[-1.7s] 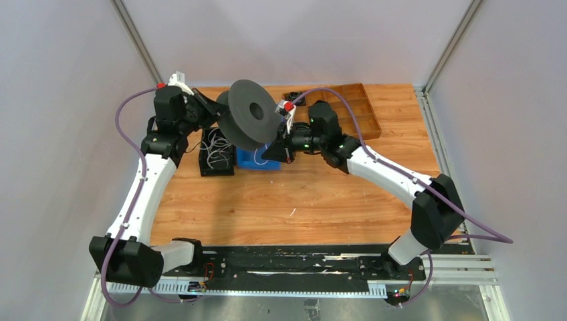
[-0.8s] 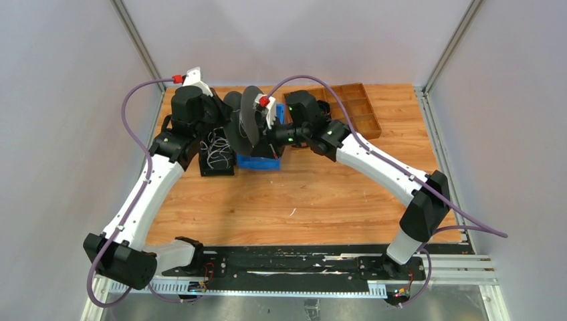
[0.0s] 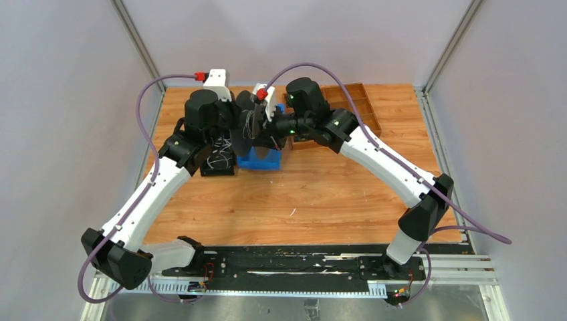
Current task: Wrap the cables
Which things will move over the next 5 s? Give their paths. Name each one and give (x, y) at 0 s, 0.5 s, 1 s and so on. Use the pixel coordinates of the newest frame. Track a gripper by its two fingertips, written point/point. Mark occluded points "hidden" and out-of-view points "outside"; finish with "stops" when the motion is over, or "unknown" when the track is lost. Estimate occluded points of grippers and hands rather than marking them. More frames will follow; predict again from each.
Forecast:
dark grey spool: (251, 124) (252, 128) (259, 136) (264, 142) (269, 149) (273, 156) (275, 160) (277, 165) (279, 165) (280, 163) (278, 160)
thin white cable: (249, 127) (253, 129) (258, 136) (263, 143) (268, 151) (272, 158) (274, 160) (277, 162) (278, 159) (279, 155) (273, 152)
robot's left gripper: (239, 107)/(240, 107) (249, 111)/(249, 111) (254, 117)/(254, 117) (262, 125)/(262, 125) (267, 134)/(267, 134) (271, 142)/(272, 142) (273, 145)/(273, 146) (276, 150)/(276, 150) (275, 146)/(275, 146) stops
robot's right gripper: (252, 144)/(252, 143) (255, 145)/(256, 145) (258, 149)/(259, 149) (260, 149)/(261, 149) (268, 149)/(268, 149) (279, 150)/(279, 150) (290, 155)/(290, 154) (292, 158)/(292, 158) (295, 163)/(295, 162) (295, 165)/(295, 164) (296, 168)/(296, 166)

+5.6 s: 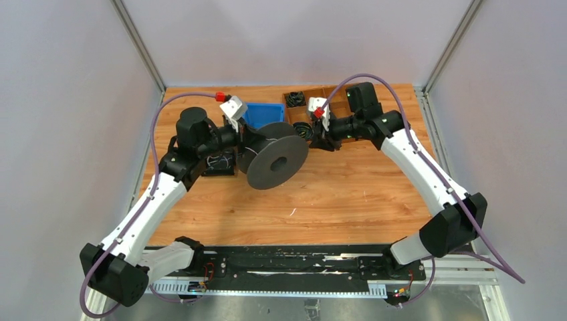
dark grey spool: (273, 156) (260, 151) (259, 156) (265, 162) (271, 170) (268, 172) (267, 172) (269, 169) (288, 179) (299, 183) (309, 188)
thin white cable: (261, 149) (253, 147) (253, 153) (258, 159) (262, 164) (261, 168) (260, 169) (261, 165) (273, 171) (281, 174) (288, 177)
robot's left gripper: (264, 134)/(265, 134) (246, 131)/(246, 131) (251, 136)/(251, 136) (258, 147)/(258, 147) (264, 147)/(264, 147) (261, 147)/(261, 147) (259, 149)/(260, 149) (262, 149)/(262, 149) (278, 160)/(278, 160) (288, 167)/(288, 167) (298, 171)/(298, 171)
robot's right gripper: (309, 147)/(309, 141) (299, 135)/(302, 125) (265, 145)/(268, 134) (263, 148)/(265, 137) (262, 153)/(263, 143) (260, 157)/(262, 149) (257, 157)/(260, 152) (269, 139)/(273, 134) (297, 136)/(301, 129) (314, 175)/(321, 162) (319, 179)/(328, 165)

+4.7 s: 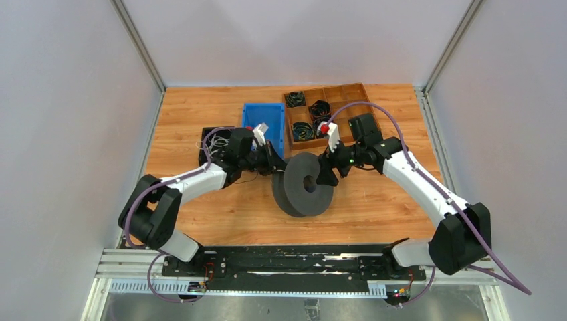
dark grey spool: (303, 184) (312, 191) (317, 196) (316, 196) (316, 199) (317, 204) stops
robot's left gripper: (291, 169)/(291, 169) (301, 175)/(301, 175) (307, 178)/(310, 177) (306, 178)/(311, 176) (298, 175)/(304, 174) (290, 176)/(296, 175) (284, 172)/(291, 174) (275, 197)/(278, 207) (283, 206)/(285, 217) (290, 202)/(292, 212) (292, 207)/(293, 212)
robot's right gripper: (317, 181)/(325, 167) (319, 178)/(329, 165) (321, 173)/(332, 159) (322, 174)/(332, 159) (320, 175)/(331, 162) (320, 176)/(330, 163) (323, 181)/(332, 167) (324, 185)/(332, 171) (325, 190)/(332, 175) stops

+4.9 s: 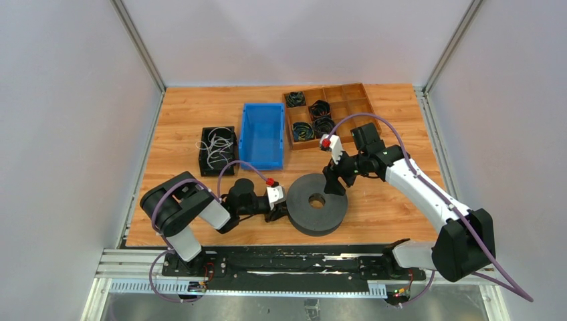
dark grey spool: (317, 204) (318, 204) (319, 204) (322, 204) (326, 203) (329, 204) (327, 204) (321, 208) (318, 209) stops
robot's left gripper: (292, 206)/(293, 213) (292, 205)/(292, 205) (294, 200)/(294, 200) (299, 195)/(300, 197) (297, 190)/(303, 197) (296, 185)/(304, 195) (296, 184)/(304, 192) (293, 181)/(302, 188) (291, 178)/(301, 186) (278, 173)/(289, 179) (276, 160)/(285, 168)
robot's right gripper: (325, 191)/(332, 176) (324, 192)/(330, 178) (321, 206)/(324, 194) (320, 209)/(323, 197) (319, 209)/(322, 196) (320, 209)/(323, 195) (319, 215)/(321, 199) (314, 218)/(314, 204) (312, 218)/(309, 204) (308, 209)/(306, 191) (316, 227)/(313, 205)

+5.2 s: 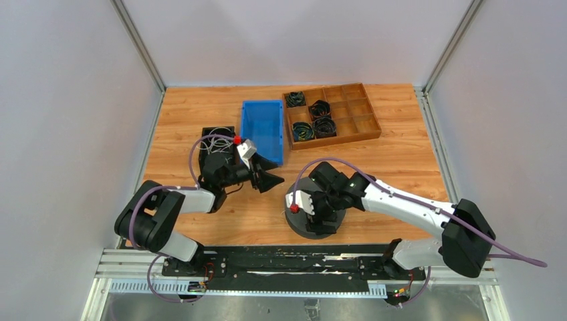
dark grey spool: (315, 207) (316, 202) (320, 196) (320, 195) (320, 195) (320, 195) (322, 193) (323, 192) (324, 192) (327, 190) (328, 188)
robot's left gripper: (278, 166)/(284, 179) (284, 186)/(286, 203) (288, 191)/(292, 206) (292, 202)/(295, 214) (300, 203)/(301, 211) (302, 209)/(302, 211) (300, 205)/(300, 205) (303, 206)/(303, 206) (307, 205)/(307, 205) (308, 197)/(308, 198) (303, 188)/(308, 198)
robot's right gripper: (317, 234)/(313, 212) (322, 228)/(318, 207) (339, 217)/(335, 197) (338, 209)/(336, 189) (337, 209)/(335, 190) (337, 209)/(335, 190) (336, 210)/(335, 191) (336, 210)/(335, 192) stops

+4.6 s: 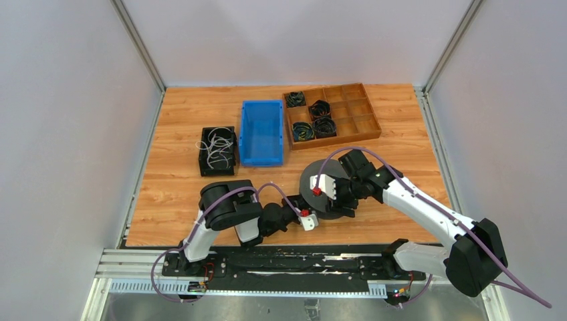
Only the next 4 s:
robot's left gripper: (307, 194)/(308, 197) (302, 187)/(307, 200) (298, 189)/(306, 207) (295, 191)/(303, 210) (295, 188)/(305, 207) (297, 185)/(308, 202) (299, 185)/(306, 195) (299, 181)/(306, 187) (301, 181)/(307, 186)

